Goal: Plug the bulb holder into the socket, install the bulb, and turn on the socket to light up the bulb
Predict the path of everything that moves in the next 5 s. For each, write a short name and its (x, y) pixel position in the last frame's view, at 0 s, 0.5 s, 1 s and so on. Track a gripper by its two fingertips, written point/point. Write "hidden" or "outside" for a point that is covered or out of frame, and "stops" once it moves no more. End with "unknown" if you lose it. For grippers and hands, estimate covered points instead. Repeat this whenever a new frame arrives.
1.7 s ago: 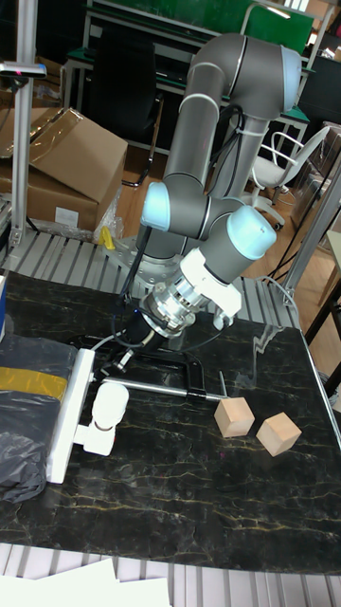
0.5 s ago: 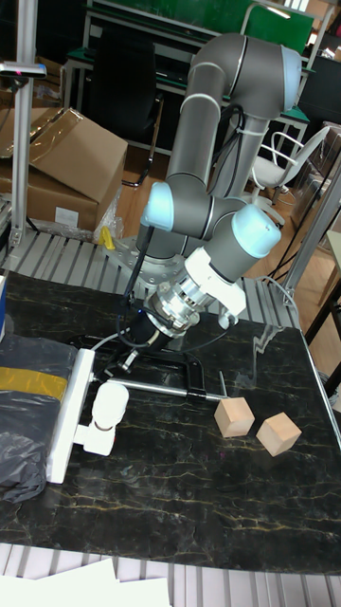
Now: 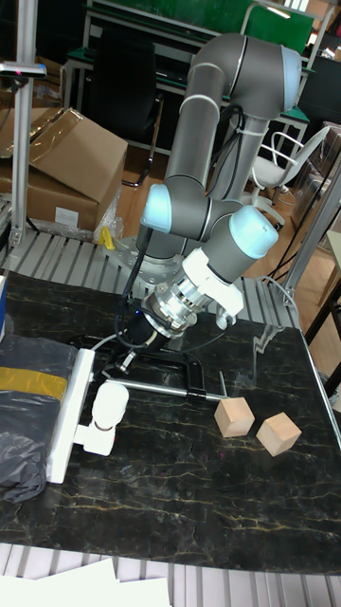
black two-finger gripper: (92, 384)/(92, 381) (91, 384)/(91, 381) (91, 382)/(91, 380) (91, 381)/(91, 379) (92, 380)/(92, 377) (95, 377)/(95, 374) (114, 362)/(115, 360) (138, 344)/(140, 342) (139, 342)/(141, 341) (139, 340)/(143, 340) (136, 334)/(140, 335)

